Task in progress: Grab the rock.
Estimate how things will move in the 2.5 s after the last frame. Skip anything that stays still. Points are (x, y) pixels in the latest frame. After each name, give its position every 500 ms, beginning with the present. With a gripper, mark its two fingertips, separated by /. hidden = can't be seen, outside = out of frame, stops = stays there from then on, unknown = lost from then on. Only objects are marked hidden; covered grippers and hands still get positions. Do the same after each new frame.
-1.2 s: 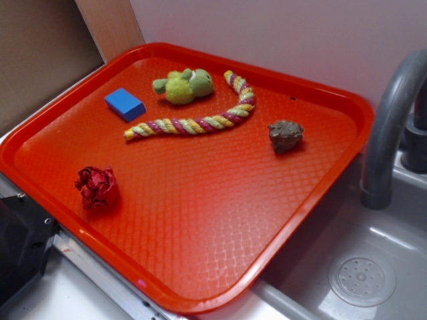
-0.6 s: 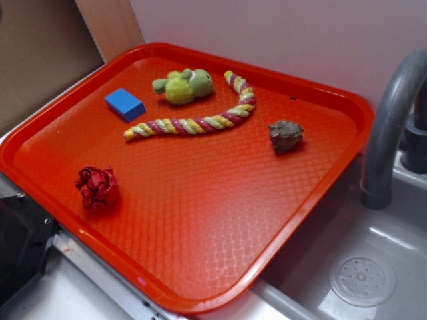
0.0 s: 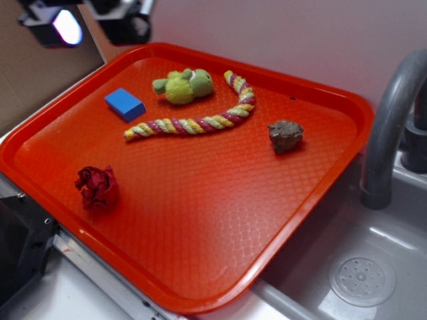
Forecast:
brown rock: (286, 136) (286, 136) (286, 136) (287, 136) (275, 130) (243, 112)
robot's right gripper: (87, 39)/(141, 35) (190, 68)/(243, 65) (245, 93)/(298, 97) (275, 125)/(326, 137) (286, 138)/(326, 151) (246, 126)/(283, 140)

